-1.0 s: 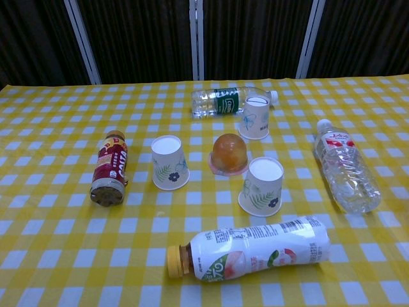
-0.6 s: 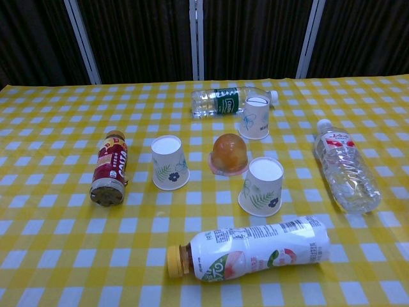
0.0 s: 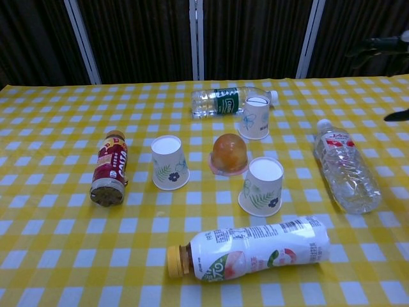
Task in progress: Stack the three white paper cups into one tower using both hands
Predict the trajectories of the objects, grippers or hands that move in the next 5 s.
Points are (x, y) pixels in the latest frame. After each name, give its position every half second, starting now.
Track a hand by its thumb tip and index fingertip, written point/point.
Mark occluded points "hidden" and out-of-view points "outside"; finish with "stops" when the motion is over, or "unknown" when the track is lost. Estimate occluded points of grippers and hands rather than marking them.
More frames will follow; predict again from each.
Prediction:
white paper cup with blue flower and black line: (254, 118) (254, 118) (253, 118) (247, 111) (235, 91) (295, 121) (279, 148) (266, 163) (263, 180) stops
right robot hand: (385, 119)/(347, 55) (283, 102)/(262, 67) (263, 111)/(249, 88) (249, 108)/(239, 87) (243, 88)/(228, 58) (310, 120)/(279, 95) (292, 148)/(262, 124) (288, 153)/(242, 111) (301, 154)/(245, 92) (374, 130)/(316, 49) outside

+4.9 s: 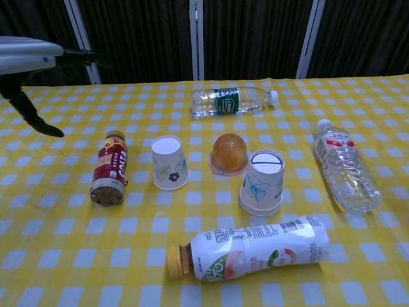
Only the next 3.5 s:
white paper cup with fern print: (169, 163) (169, 163) (166, 163) (190, 132) (241, 116) (262, 135) (265, 167) (264, 178)
left robot hand: (62, 135)/(111, 65) (134, 160)/(179, 114) (152, 162)/(182, 137) (174, 128)/(200, 105) (224, 111)/(252, 86) (247, 130)/(276, 105) (244, 154)/(302, 96) (170, 124)/(216, 51)

